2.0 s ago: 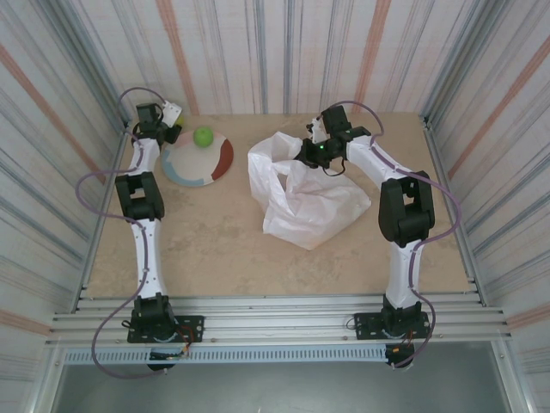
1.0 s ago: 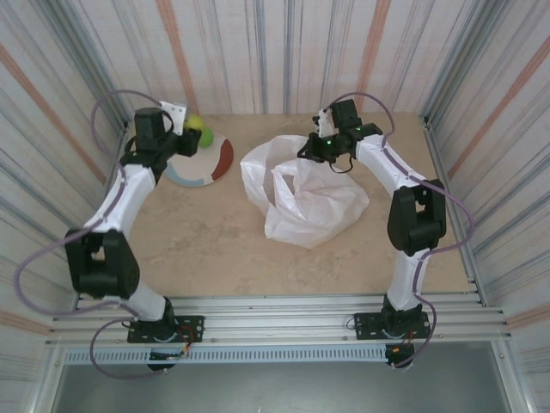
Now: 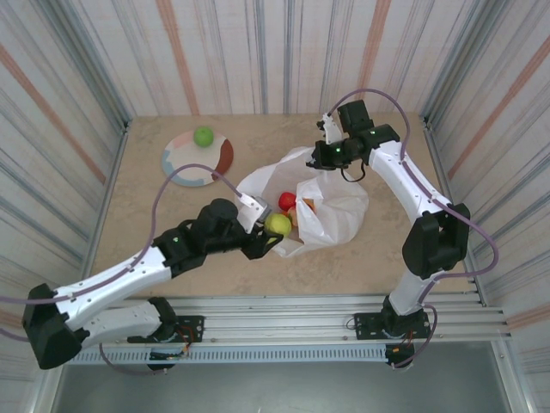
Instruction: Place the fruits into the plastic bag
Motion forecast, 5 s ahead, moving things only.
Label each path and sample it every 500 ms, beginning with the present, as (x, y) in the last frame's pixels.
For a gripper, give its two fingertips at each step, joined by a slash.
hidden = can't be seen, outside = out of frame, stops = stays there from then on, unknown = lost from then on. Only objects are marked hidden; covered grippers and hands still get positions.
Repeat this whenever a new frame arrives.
yellow-green pear: (278, 225) (290, 208) (303, 187) (304, 183) (301, 184) stops
robot's left gripper: (269, 226)/(281, 237) (289, 207)/(302, 216) (302, 188)/(315, 196) (300, 183)/(318, 193) (294, 191)/(310, 202) (276, 221)/(289, 235) (242, 183)/(261, 198) (196, 156)/(224, 156) (192, 157)/(220, 154) (190, 148)/(217, 147) (191, 142)/(216, 143)

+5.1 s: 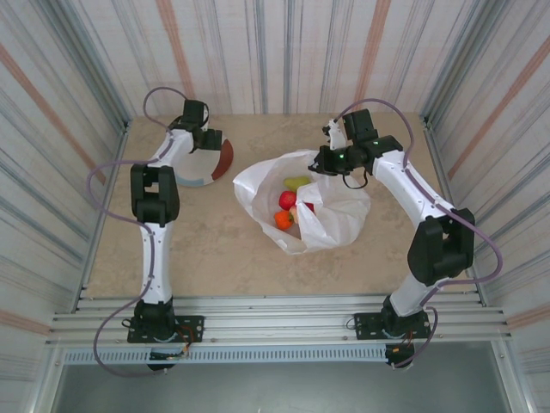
green apple: hidden hidden hidden hidden hidden (200, 131) (231, 166) (260, 199) (278, 195) (289, 193) hidden
robot's left gripper: (191, 141)/(216, 142) (193, 136)/(216, 140) (196, 136)/(214, 140) (191, 132)/(209, 135) (184, 121)/(203, 121) (190, 132)/(209, 130) (236, 166)/(252, 168) (262, 198)/(275, 206) (275, 206)/(290, 210) (302, 196)/(318, 202) (305, 190)/(322, 195)

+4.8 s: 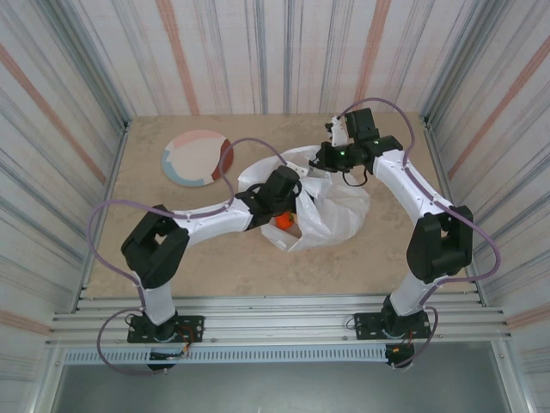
green apple: hidden hidden (316, 188) (312, 188) (309, 188) (307, 188) (305, 188) (304, 188) hidden hidden hidden
robot's left gripper: (302, 193)/(319, 198) (305, 183)/(325, 191) (302, 180)/(326, 191) (286, 188)/(309, 199) (274, 206)/(293, 220) (272, 207)/(288, 227) (232, 185)/(257, 197) (261, 187)/(264, 188) (259, 183)/(259, 183) stops
robot's right gripper: (310, 163)/(310, 163) (316, 159)/(316, 159) (316, 159)/(316, 159) (323, 156)/(323, 156) (323, 156)/(323, 157) (320, 157)/(320, 157) (319, 156)/(319, 156) (317, 156)/(319, 157) (329, 139)/(352, 143) (294, 215)/(314, 198) (288, 243)/(303, 226)

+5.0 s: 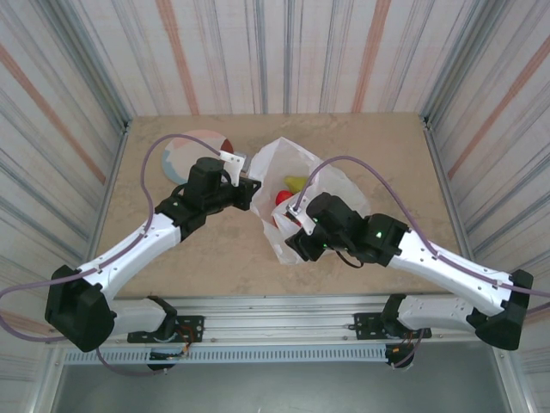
yellow-green pear: (297, 184) (297, 183) hidden hidden hidden hidden hidden (278, 167) (278, 166) hidden hidden
white plastic bag: (306, 200) (306, 197) (302, 188) (299, 177) (299, 174) (298, 175) (296, 173) (291, 174) stops
robot's left gripper: (259, 184)/(259, 184) (259, 184)/(259, 184) (249, 151)/(249, 151) (252, 105)/(252, 105) (276, 100)/(276, 100) (265, 107)/(276, 110) (229, 131)/(255, 138) (198, 178)/(226, 179) (175, 192)/(207, 191) (157, 204)/(186, 201) (170, 195)/(198, 196)
robot's right gripper: (288, 243)/(303, 226) (287, 233)/(291, 229) (318, 186)/(319, 186) (329, 146)/(329, 146) (334, 157)/(334, 157) (319, 163)/(325, 162) (322, 175)/(352, 164) (357, 162)/(394, 159) (382, 189)/(412, 199) (377, 196)/(406, 204) (370, 189)/(399, 194)

